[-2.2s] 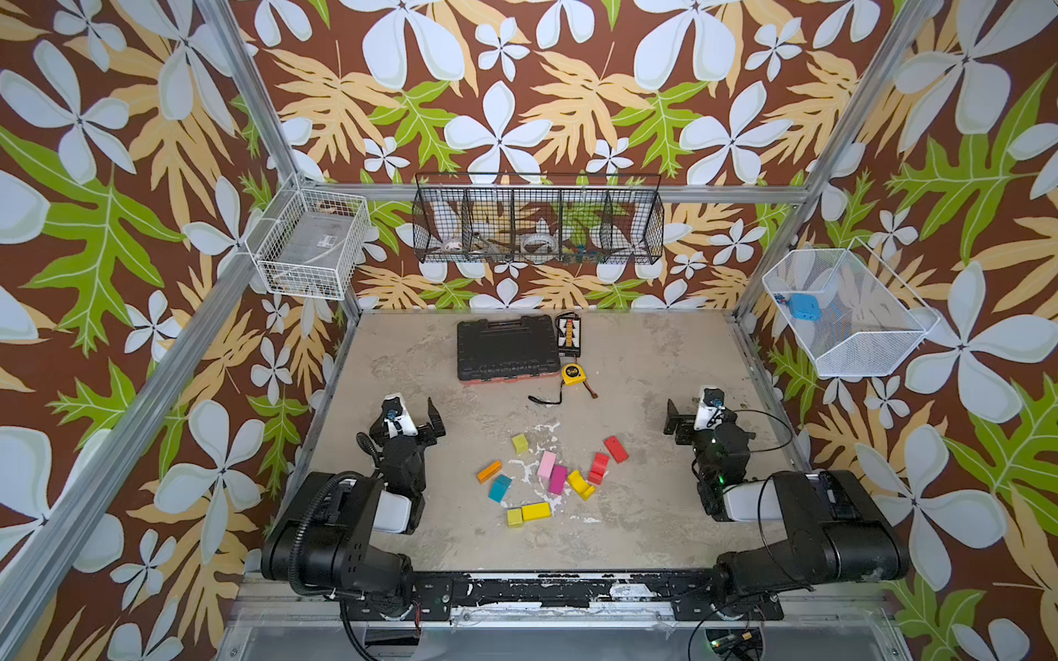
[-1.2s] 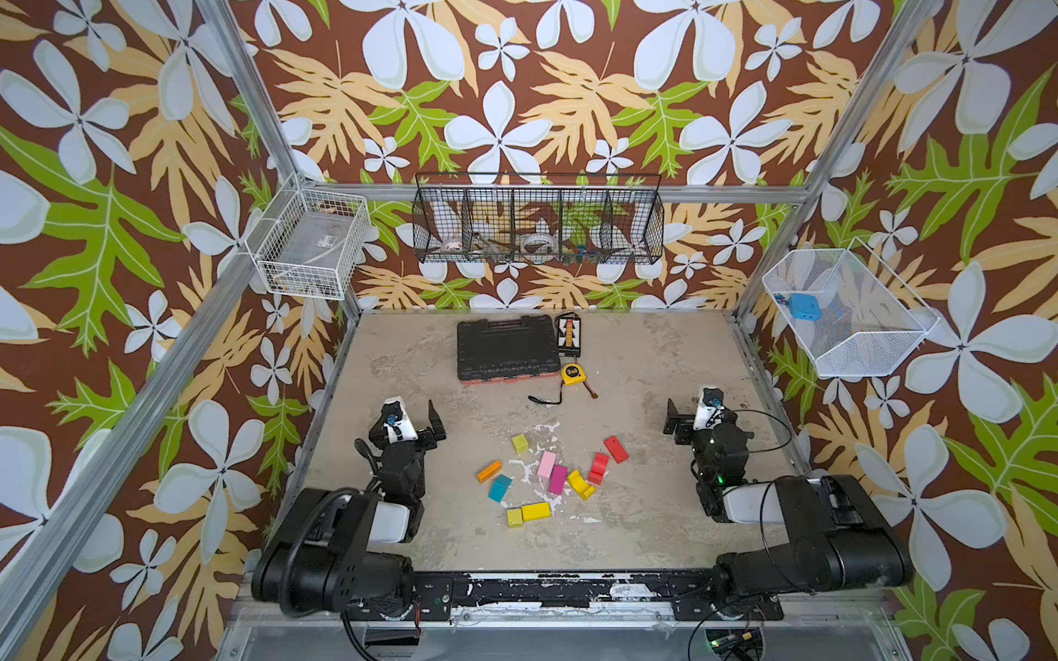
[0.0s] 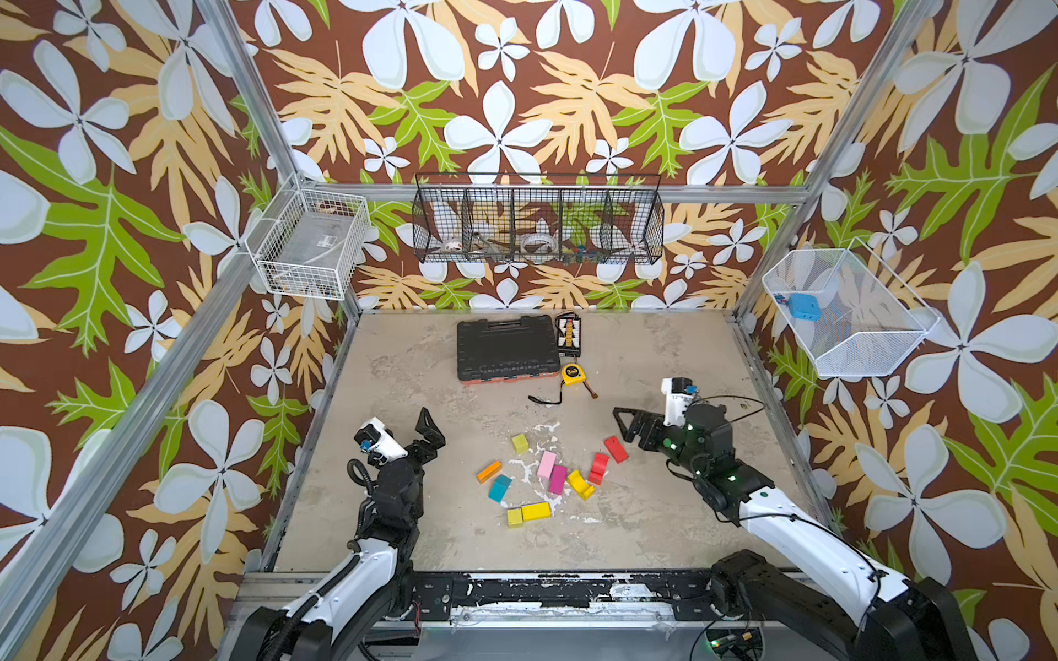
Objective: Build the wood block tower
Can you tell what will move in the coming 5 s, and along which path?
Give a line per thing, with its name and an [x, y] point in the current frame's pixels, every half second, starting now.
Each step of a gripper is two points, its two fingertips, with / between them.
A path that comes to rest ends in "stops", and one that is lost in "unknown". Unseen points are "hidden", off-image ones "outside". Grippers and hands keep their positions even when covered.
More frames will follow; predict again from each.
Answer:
red arch block: [598, 468] [598, 468] [598, 468] [597, 469] [593, 469] [590, 469] [591, 468] [592, 468] [592, 467] [591, 461] [587, 443]
robot's left gripper: [388, 429]/[423, 409] [393, 426]/[429, 408] [396, 425]/[432, 408] [397, 423]/[433, 407] [397, 423]/[433, 407] [397, 423]/[433, 407] [397, 424]/[433, 407] [398, 423]/[434, 407] [437, 428]/[467, 416] [462, 442]/[485, 429] [438, 435]/[474, 430]
robot's right gripper: [615, 410]/[642, 415] [592, 450]/[610, 448] [583, 457]/[599, 453] [587, 454]/[603, 450] [590, 456]/[603, 452] [597, 453]/[602, 452] [601, 453]/[614, 451] [599, 460]/[612, 458] [598, 461]/[605, 460] [603, 457]/[607, 457] [593, 436]/[596, 435]

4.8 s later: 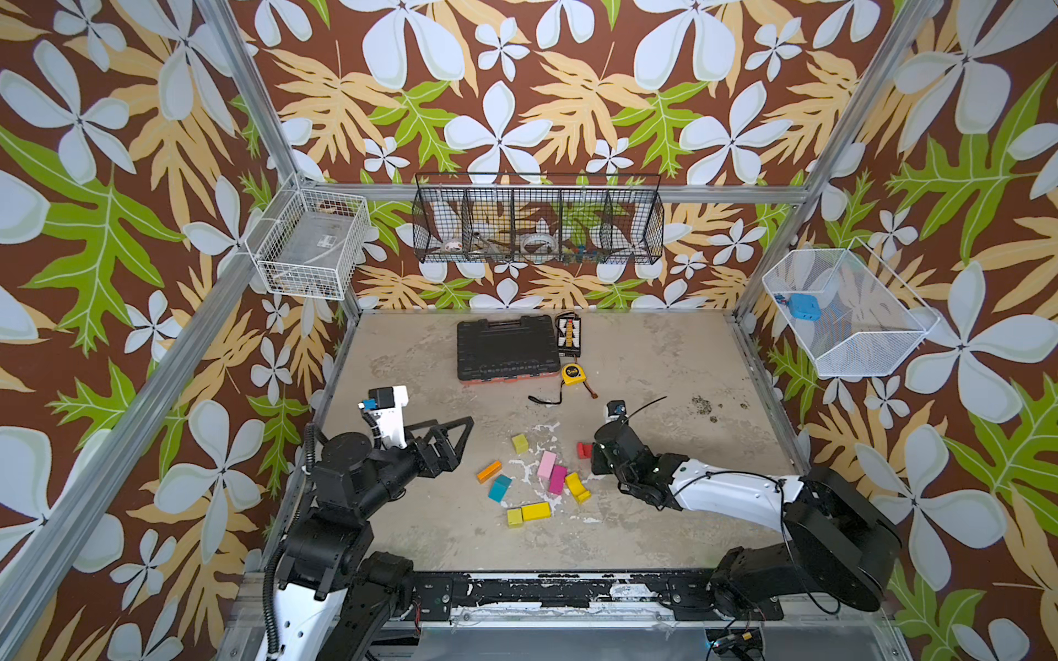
red arch block: [589, 449] [585, 434] [582, 423] [579, 419] stops
robot's left gripper: [440, 423]/[473, 421] [443, 440]/[479, 437] [442, 440]/[478, 437] [439, 440]/[475, 437] [438, 440]/[475, 437] [438, 440]/[475, 437] [441, 441]/[478, 440] stops
robot's right gripper: [599, 444]/[602, 444] [597, 425]/[600, 425] [592, 418]/[595, 419] [586, 412]/[589, 412] [582, 409]/[593, 410] [587, 419]/[608, 421] [557, 484]/[581, 477] [579, 491]/[603, 484] [590, 515]/[613, 506] [574, 531]/[598, 519] [575, 522]/[599, 512]

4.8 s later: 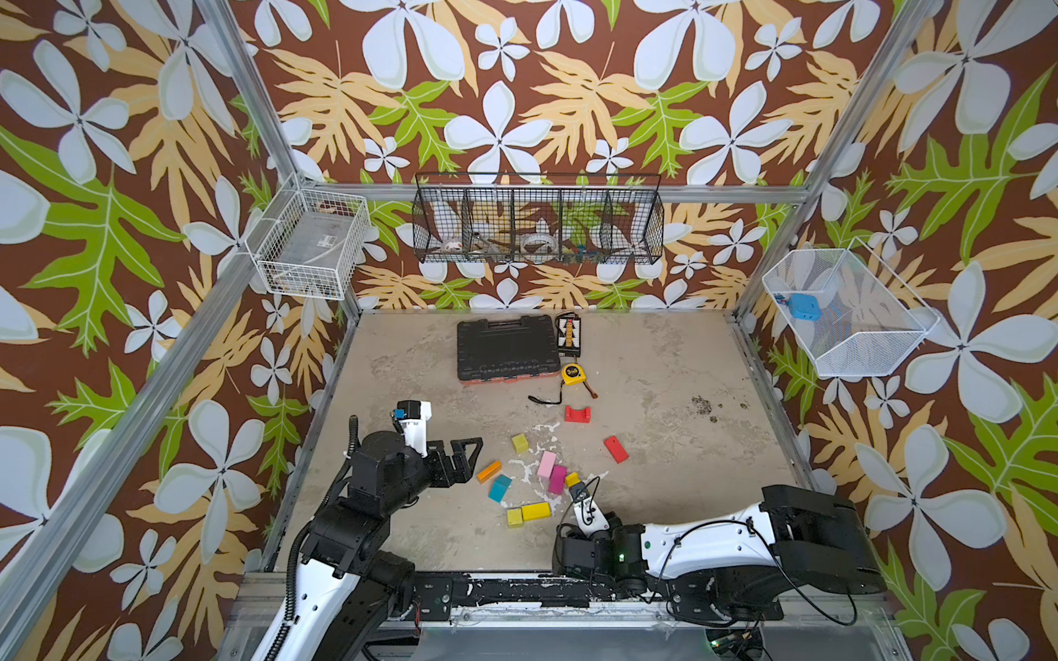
yellow arch block: [577, 487] [577, 487] hidden hidden hidden hidden [582, 486] hidden [585, 463] [582, 449] [578, 435]
robot's right gripper: [576, 530]/[600, 519] [574, 505]/[598, 497] [580, 488]/[603, 482] [583, 471]/[602, 469] [585, 475]/[600, 474] [589, 474]/[597, 474] [587, 476]/[601, 475] [589, 478]/[596, 478] [590, 471]/[594, 471] [592, 441]/[595, 441] [580, 427]/[582, 427]

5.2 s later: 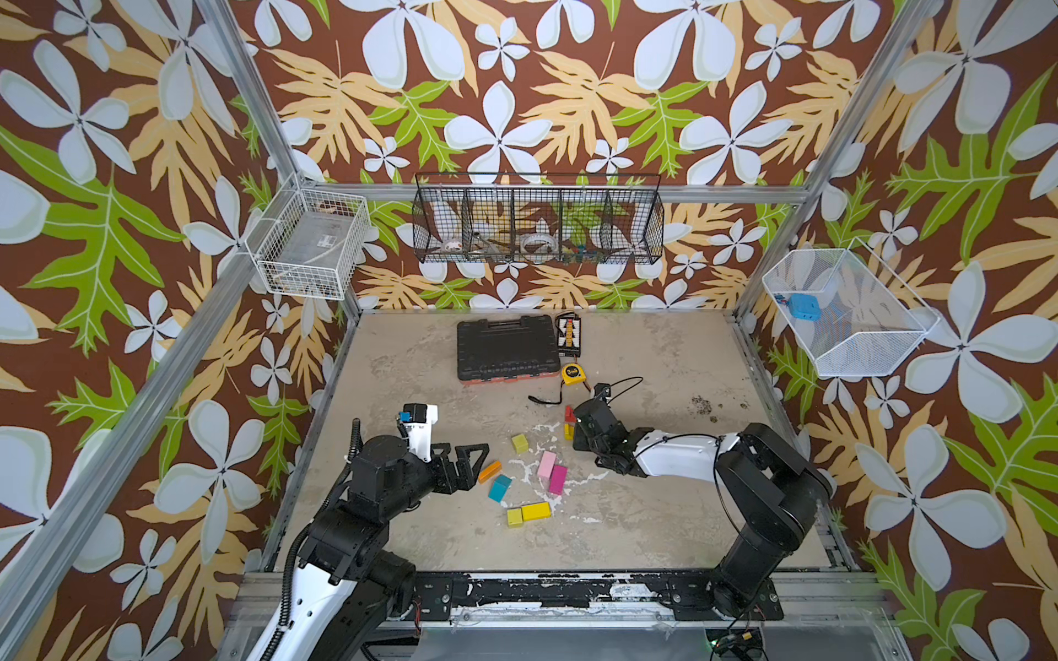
robot's right gripper: [584, 427]/[587, 427] [587, 425]/[589, 426] [585, 423]/[587, 423] [585, 421]/[590, 422] [582, 424]/[593, 425] [582, 424]/[592, 426] [580, 423]/[589, 424] [579, 422]/[588, 424] [577, 422]/[588, 424] [585, 421]/[603, 423] [605, 454]/[623, 458]

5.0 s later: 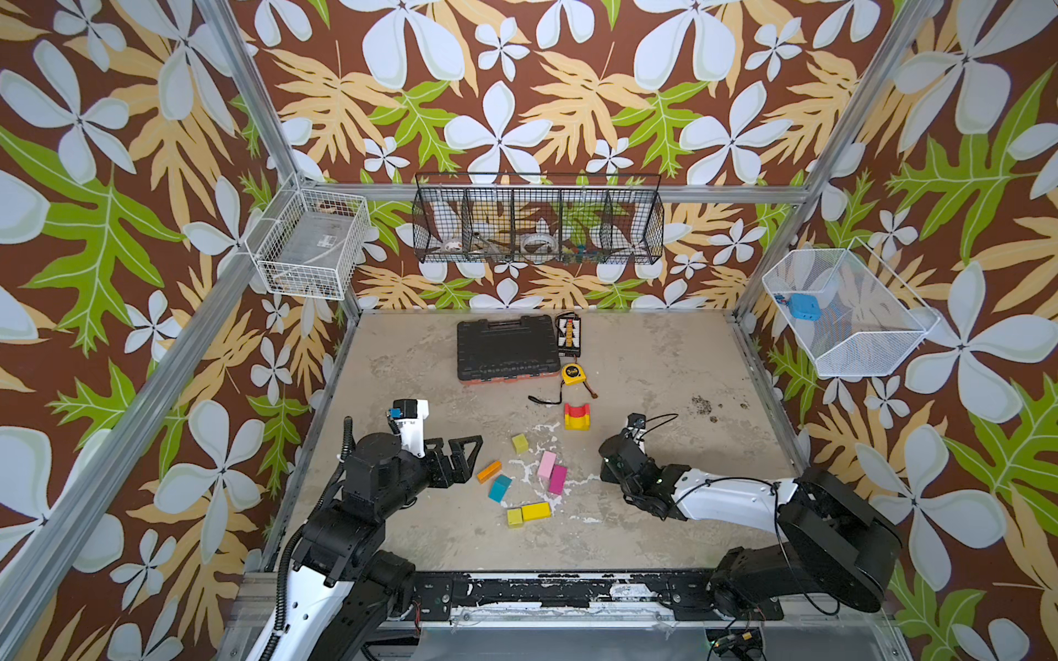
red rectangular block: hidden [615, 448] [615, 448] [615, 448] [615, 448] hidden hidden hidden [619, 423] [623, 421] hidden
robot's right gripper: [605, 454]/[624, 458] [607, 450]/[624, 455] [617, 466]/[635, 470] [620, 459]/[637, 464] [615, 459]/[639, 465] [590, 444]/[619, 449] [595, 442]/[620, 446] [602, 441]/[625, 446] [622, 434]/[643, 441] [625, 434]/[647, 442] [609, 427]/[637, 437]

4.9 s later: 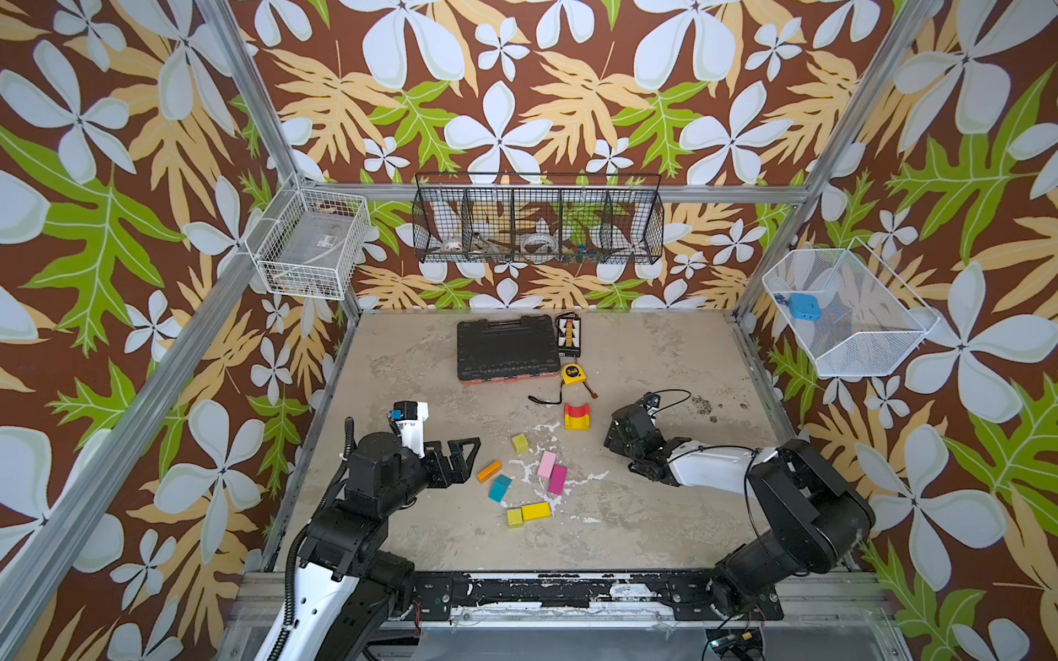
robot's right gripper: [612, 430]/[639, 441] [605, 417]/[634, 427] [609, 415]/[633, 423] [612, 414]/[634, 420] [604, 395]/[627, 401] [571, 397]/[594, 399] [561, 406]/[584, 405] stops

